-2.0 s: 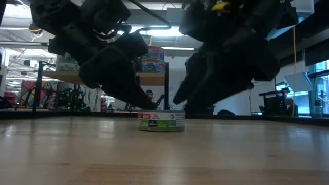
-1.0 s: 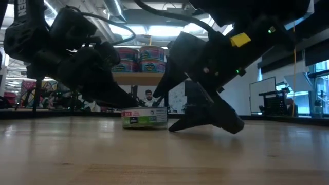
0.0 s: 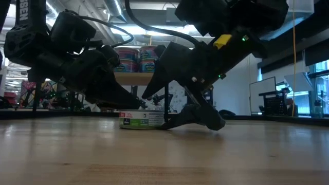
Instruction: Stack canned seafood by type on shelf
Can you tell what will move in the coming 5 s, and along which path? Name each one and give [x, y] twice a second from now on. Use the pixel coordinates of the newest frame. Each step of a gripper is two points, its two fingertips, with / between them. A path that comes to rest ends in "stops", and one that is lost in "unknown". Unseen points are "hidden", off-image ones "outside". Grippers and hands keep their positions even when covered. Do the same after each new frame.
green and white tuna can: [142, 119] [139, 119] [138, 119] [130, 118] [127, 118] [127, 118] [126, 119] [115, 121] [115, 121] [122, 121] [115, 121]
robot's left gripper: [136, 110]/[136, 106] [134, 108]/[132, 107] [130, 116]/[128, 117] [120, 113]/[119, 112] [120, 112]/[119, 110] [124, 113]/[125, 111] [120, 116]/[119, 114] [107, 95]/[102, 92] [110, 97]/[102, 94] [113, 110]/[105, 110] [114, 83]/[105, 78]
robot's right gripper: [165, 139]/[148, 110] [161, 136]/[147, 105] [161, 136]/[147, 107] [155, 131]/[144, 103] [150, 128]/[140, 102] [144, 137]/[131, 111] [150, 127]/[143, 102] [166, 111]/[160, 84] [165, 109]/[161, 83] [163, 112]/[157, 86] [163, 112]/[157, 86]

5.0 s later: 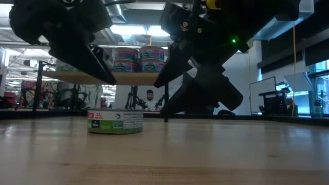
green and white tuna can: [115, 121] [116, 121] [121, 121] [118, 120] [116, 119] [112, 117] [108, 118] [102, 119] [100, 119] [111, 122] [112, 122]
robot's left gripper: [114, 83]/[105, 78] [105, 103]/[104, 103] [109, 109]/[109, 109] [104, 110]/[104, 110] [104, 110]/[104, 110] [107, 109]/[107, 109] [109, 109]/[109, 109] [105, 99]/[105, 99] [89, 108]/[89, 108] [100, 106]/[100, 106] [98, 95]/[98, 95]
robot's right gripper: [163, 112]/[157, 86] [161, 115]/[154, 90] [154, 113]/[147, 89] [137, 125]/[132, 93] [138, 129]/[128, 96] [140, 132]/[129, 103] [132, 141]/[119, 110] [131, 130]/[124, 101] [129, 129]/[124, 101] [143, 139]/[129, 105] [145, 139]/[130, 100]

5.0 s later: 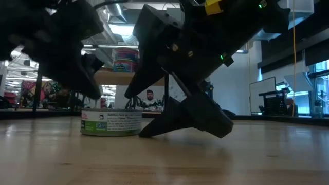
green and white tuna can: [112, 122] [111, 122] [110, 122] [113, 119] [115, 116] [116, 115] [116, 108] [138, 105] [139, 98] [129, 87] [124, 77]
robot's left gripper: [98, 95]/[98, 95] [96, 105]/[96, 105] [96, 105]/[96, 105] [99, 110]/[99, 110] [97, 112]/[97, 111] [97, 111]/[97, 111] [98, 111]/[98, 111] [104, 97]/[99, 93] [117, 77]/[107, 70] [120, 84]/[108, 81] [121, 80]/[114, 77]
robot's right gripper: [145, 139]/[130, 100] [133, 137]/[121, 101] [129, 135]/[119, 100] [122, 135]/[115, 99] [128, 127]/[122, 94] [130, 139]/[119, 106] [129, 129]/[125, 115] [140, 118]/[138, 108] [142, 104]/[143, 97] [136, 96]/[138, 91] [124, 82]/[129, 80]

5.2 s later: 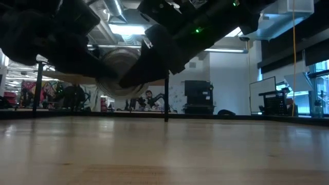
green and white tuna can: [122, 73] [105, 51] [93, 32] [92, 33] [93, 44] [93, 58] [91, 63] [95, 66] [88, 74] [50, 103] [7, 100]
robot's left gripper: [121, 78]/[114, 76] [103, 58]/[98, 58] [91, 30]/[89, 30] [94, 27]/[92, 31] [90, 44]/[89, 50] [92, 57]/[92, 62] [89, 62]/[89, 67] [93, 63]/[94, 72] [96, 61]/[96, 63] [91, 51]/[87, 48] [27, 64]/[25, 50]
robot's right gripper: [123, 83]/[129, 81] [159, 85]/[158, 77] [165, 102]/[163, 92] [164, 100]/[162, 91] [163, 100]/[162, 91] [162, 100]/[161, 91] [162, 100]/[161, 91] [162, 100]/[161, 92] [162, 100]/[161, 91] [160, 98]/[160, 90] [159, 97]/[161, 91]

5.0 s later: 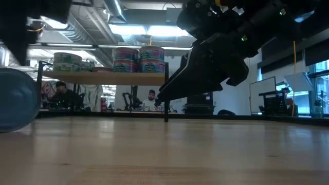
green and white tuna can: [7, 100] [0, 98] [13, 91] [57, 65] [108, 39] [117, 52] [136, 50] [140, 47] [143, 32] [144, 18] [122, 9]
robot's left gripper: [27, 64]/[25, 50] outside outside [78, 62]/[72, 55] [111, 36]/[106, 26] [112, 43]/[103, 30] [101, 15]/[81, 11] [117, 17]/[99, 41] [139, 15]/[124, 42] [139, 14]/[131, 30] outside/[112, 6]
robot's right gripper: [159, 97]/[161, 91] [159, 97]/[161, 90] [158, 96]/[161, 90] [134, 35]/[137, 54] [111, 26]/[119, 47] [127, 57]/[129, 61] [139, 53]/[141, 59] [147, 35]/[146, 51] [149, 17]/[147, 35] [151, 8]/[145, 36] outside/[160, 26]

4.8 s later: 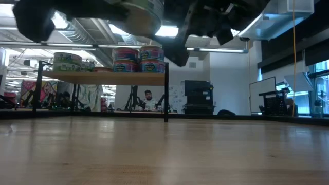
green and white tuna can: [138, 14] [98, 0] [82, 34] [88, 47] [93, 60] [93, 67] [91, 67] stops
robot's left gripper: [132, 6]/[126, 20] outside [85, 24]/[83, 25] [89, 39]/[88, 44] [94, 53]/[93, 57] [96, 63]/[96, 69] [94, 62]/[93, 67] [99, 39]/[99, 41] [88, 29]/[82, 21] [89, 47]/[78, 36] [107, 53]/[98, 46]
robot's right gripper: outside/[150, 32] outside/[169, 34] [182, 39]/[174, 64] [164, 84]/[165, 90] [157, 91]/[160, 92] [157, 91]/[161, 92] [157, 91]/[161, 92] [156, 91]/[161, 92] [156, 91]/[160, 90] [188, 93]/[181, 89] [306, 83]/[273, 93]

